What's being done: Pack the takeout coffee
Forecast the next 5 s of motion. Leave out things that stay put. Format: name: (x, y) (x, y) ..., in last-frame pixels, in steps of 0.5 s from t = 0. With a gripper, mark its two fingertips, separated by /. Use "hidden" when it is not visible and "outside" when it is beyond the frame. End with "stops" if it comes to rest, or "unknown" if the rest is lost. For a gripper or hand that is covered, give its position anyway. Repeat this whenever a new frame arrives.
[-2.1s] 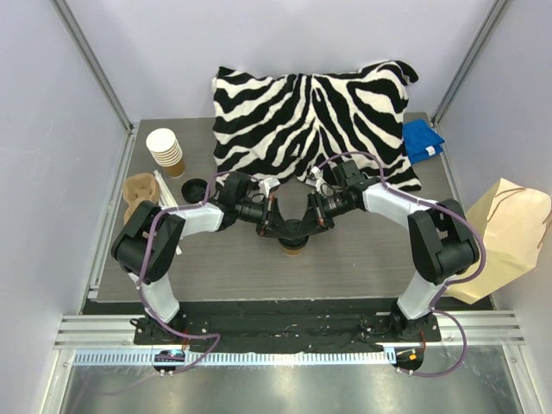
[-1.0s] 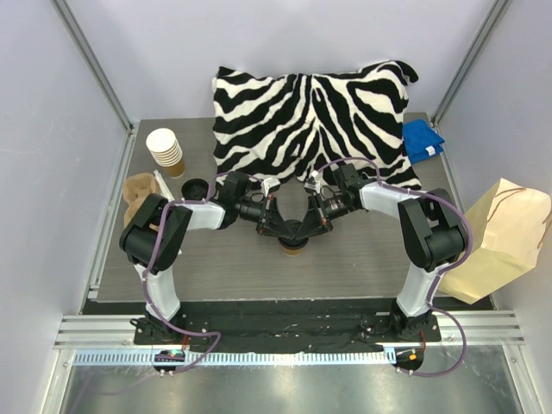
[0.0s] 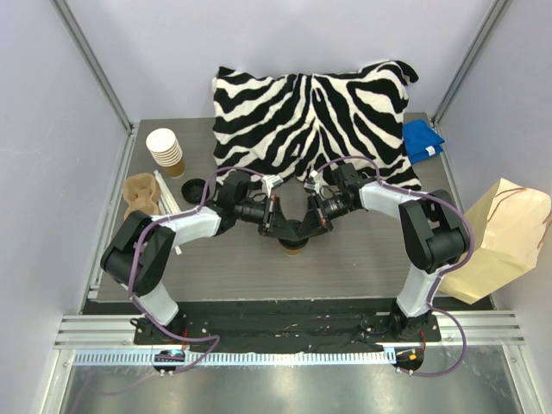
robot's left gripper: (297, 237)/(297, 237) (290, 242)/(290, 242) (286, 240)/(286, 240) (286, 231)/(286, 231) (289, 223)/(289, 223) (284, 239)/(285, 239) (292, 234)/(292, 234) (284, 248)/(284, 248) (293, 229)/(295, 231) (280, 243)/(281, 244) (289, 228)/(291, 230)
robot's right gripper: (297, 239)/(297, 239) (297, 239)/(297, 239) (297, 239)/(297, 239) (295, 234)/(295, 234) (294, 228)/(294, 228) stops

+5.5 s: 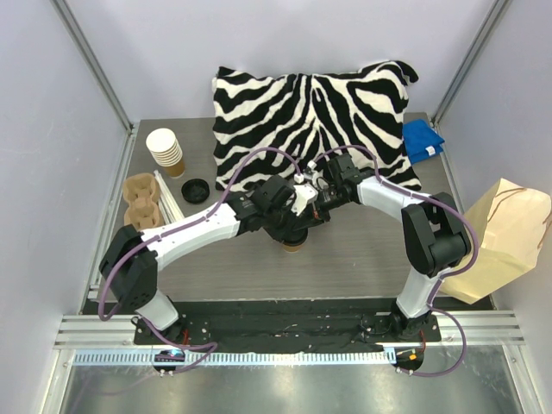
robot's left gripper: (287, 232)/(289, 234) (289, 202)/(293, 205) (288, 219)/(291, 222) (286, 219)/(291, 222) (285, 229)/(288, 232) (282, 240)/(282, 240) (300, 229)/(303, 231) (301, 231)/(301, 231) (301, 232)/(301, 232) (301, 231)/(301, 231) (300, 228)/(303, 227)
robot's right gripper: (293, 229)/(293, 229) (290, 216)/(290, 216) (295, 220)/(295, 220) (295, 220)/(295, 220) (295, 213)/(295, 213) (295, 219)/(295, 219) (294, 211)/(294, 211) (295, 222)/(295, 222) (297, 203)/(297, 203) (301, 217)/(301, 217) (300, 209)/(302, 211)

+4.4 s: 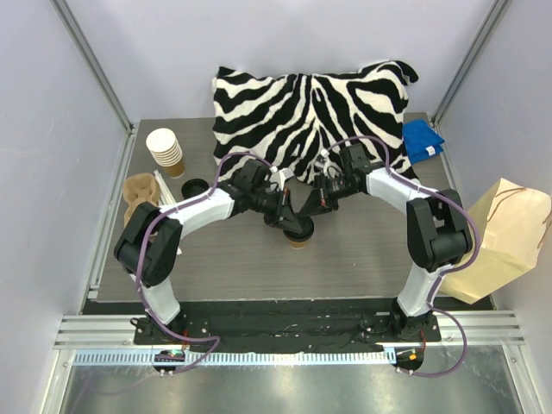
brown coffee cup with black lid: (298, 231) (298, 230) (298, 226) (297, 225) (286, 220) (266, 210) (250, 203) stops
robot's left gripper: (301, 231)/(301, 231) (300, 229)/(302, 229) (283, 218)/(293, 217) (253, 223)/(266, 217) (228, 220)/(242, 209) (212, 215)/(226, 202) (195, 206)/(207, 191) (146, 186)/(166, 181) (144, 203)/(155, 200) (147, 196)/(155, 194) (147, 195)/(153, 194)
robot's right gripper: (301, 215)/(301, 215) (300, 213)/(302, 214) (307, 208)/(319, 208) (309, 229)/(323, 231) (291, 225)/(303, 227) (267, 219)/(279, 219) (247, 221)/(258, 219) (261, 213)/(273, 212) (272, 208)/(284, 206) stops

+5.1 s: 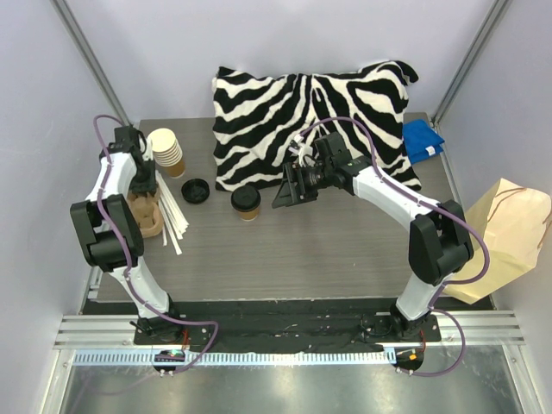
robot's left gripper: (148, 195)/(153, 195) (150, 195)/(152, 195) (151, 194)/(151, 194) (143, 192)/(157, 192) (147, 195)/(153, 195) (149, 195)/(149, 195) (146, 192)/(146, 192) stops
robot's right gripper: (273, 206)/(286, 205) (274, 206)/(286, 206) (274, 206)/(286, 205) (274, 206)/(286, 205) (274, 206)/(286, 206) (274, 207)/(285, 206) (274, 207)/(285, 207) (273, 206)/(284, 206) (253, 196)/(262, 197) (183, 192)/(189, 194) (154, 214)/(161, 215)

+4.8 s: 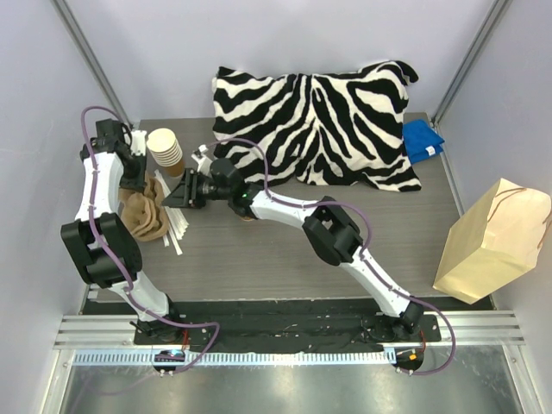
robot's left gripper: (142, 191)/(142, 191) (142, 191)/(142, 191) (142, 191)/(142, 191) (143, 191)/(143, 191) (144, 193)/(144, 193) (143, 193)/(146, 193) (139, 195)/(153, 194) (145, 202)/(152, 201) (148, 202)/(148, 202) (145, 199)/(145, 199) (139, 200)/(139, 200)
robot's right gripper: (162, 204)/(169, 206) (153, 212)/(159, 213) (156, 214)/(161, 215) (153, 213)/(158, 214) (152, 216)/(156, 217) (155, 218)/(155, 218) stops

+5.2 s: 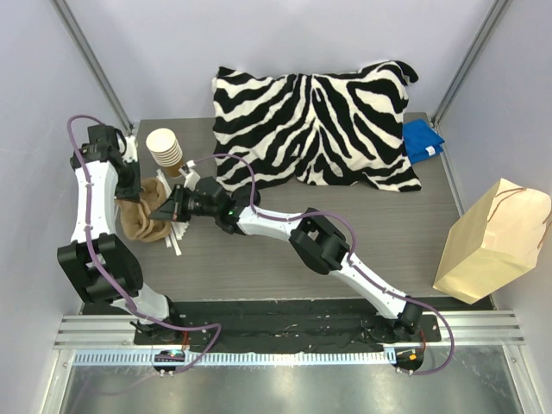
robot's left gripper: (138, 201)/(138, 201) (137, 201)/(137, 201) (135, 207)/(135, 207) (132, 200)/(146, 198) (143, 192)/(152, 190) (147, 196)/(151, 196) (148, 198)/(148, 198) (141, 198)/(141, 198) stops

